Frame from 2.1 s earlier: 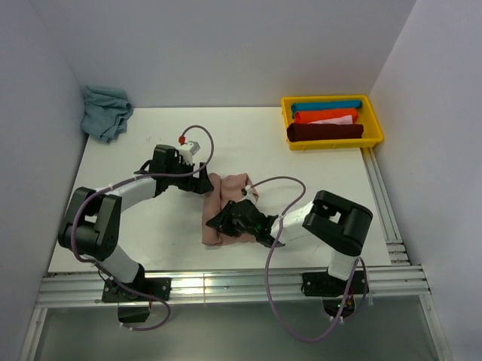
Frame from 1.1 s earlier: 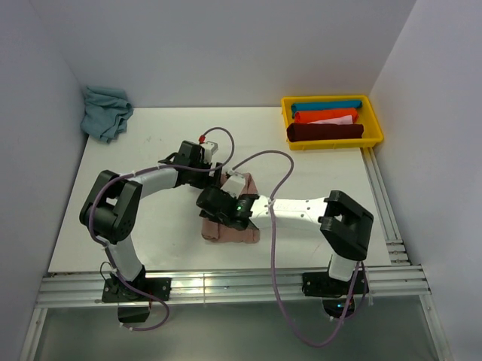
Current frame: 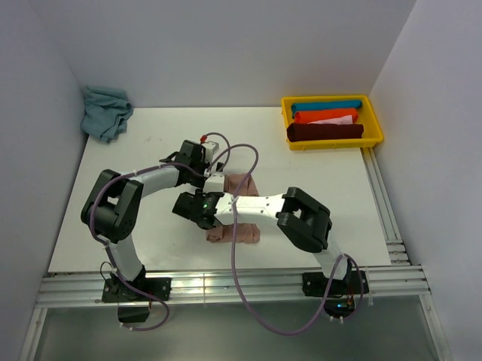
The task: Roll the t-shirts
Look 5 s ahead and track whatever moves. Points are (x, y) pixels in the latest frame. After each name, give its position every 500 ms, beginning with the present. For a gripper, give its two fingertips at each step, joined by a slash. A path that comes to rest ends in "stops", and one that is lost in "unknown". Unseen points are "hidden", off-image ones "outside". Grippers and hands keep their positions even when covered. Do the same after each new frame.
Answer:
dusty pink t-shirt: (233, 209) (234, 208) (233, 207) (228, 206) (226, 208) (226, 208) (226, 208) (228, 207) (229, 207) (228, 207) (224, 206)
robot's left gripper: (202, 182)/(220, 188) (200, 182)/(219, 187) (189, 171)/(209, 175) (190, 177)/(208, 180) (196, 182)/(215, 187) (196, 181)/(215, 187) (196, 181)/(215, 186) (196, 181)/(216, 186) (194, 180)/(214, 185) (180, 169)/(200, 171) (182, 175)/(202, 177)

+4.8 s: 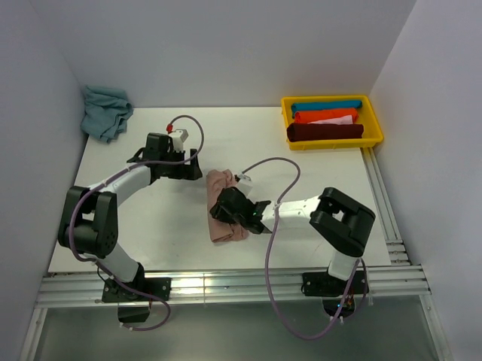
dusty pink t-shirt: (226, 206) (219, 207) (218, 207) (217, 208) (216, 208) (217, 208) (217, 207) (218, 206) stops
robot's left gripper: (182, 173)/(202, 175) (188, 178)/(208, 181) (196, 181)/(216, 186) (198, 180)/(218, 185) (199, 179)/(219, 185) (199, 179)/(220, 185) (196, 176)/(217, 182) (190, 171)/(210, 178) (196, 189)/(215, 196) stops
robot's right gripper: (211, 212)/(218, 214) (207, 210)/(211, 213) (210, 210)/(212, 213) (211, 206)/(220, 212) (199, 203)/(211, 205) (211, 213)/(221, 215) (212, 214)/(220, 216) (212, 214)/(219, 217) (211, 214)/(220, 218) (217, 216)/(232, 222) (222, 209)/(238, 217)

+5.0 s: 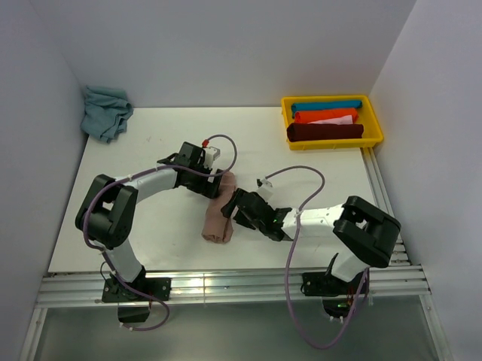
dusty pink t-shirt: (221, 208) (220, 208) (220, 208) (220, 207) (220, 206) (225, 206) (233, 175) (290, 123) (313, 105) (324, 104) (324, 104)
robot's left gripper: (198, 187)/(217, 196) (198, 187)/(217, 196) (198, 187)/(217, 196) (197, 187)/(217, 196) (198, 185)/(217, 194) (192, 159)/(212, 166) (180, 150)/(201, 157) (179, 151)/(200, 159) (181, 153)/(202, 160) (182, 155)/(202, 162) (182, 157)/(203, 163)
robot's right gripper: (223, 209)/(239, 216) (217, 205)/(233, 212) (213, 202)/(229, 210) (215, 203)/(225, 208) (218, 205)/(223, 207) (222, 205)/(227, 208) (231, 179)/(236, 182) (285, 119)/(288, 124) (317, 102)/(317, 107) (324, 100)/(324, 104) (321, 102)/(321, 107)

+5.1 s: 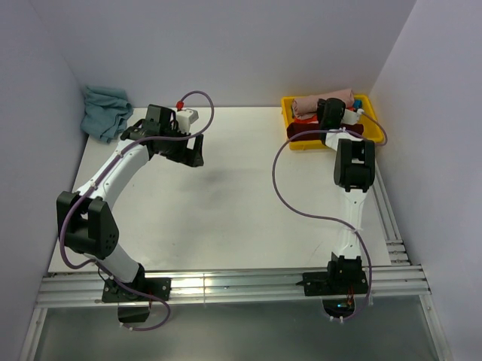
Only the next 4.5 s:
robot's left gripper: (183, 157)/(203, 163) (183, 157)/(203, 163) (183, 157)/(203, 163) (183, 157)/(203, 163) (184, 157)/(204, 164) (184, 157)/(204, 164) (184, 157)/(204, 164) (174, 152)/(195, 159) (159, 161)/(182, 167) (157, 162)/(180, 168)
robot's right gripper: (321, 101)/(321, 106) (321, 102)/(320, 112) (323, 103)/(322, 114) (326, 96)/(325, 108) (325, 104)/(324, 112) (325, 105)/(325, 113) (330, 101)/(330, 111) (320, 109)/(322, 121) (295, 152)/(306, 160) (301, 168)/(315, 175)

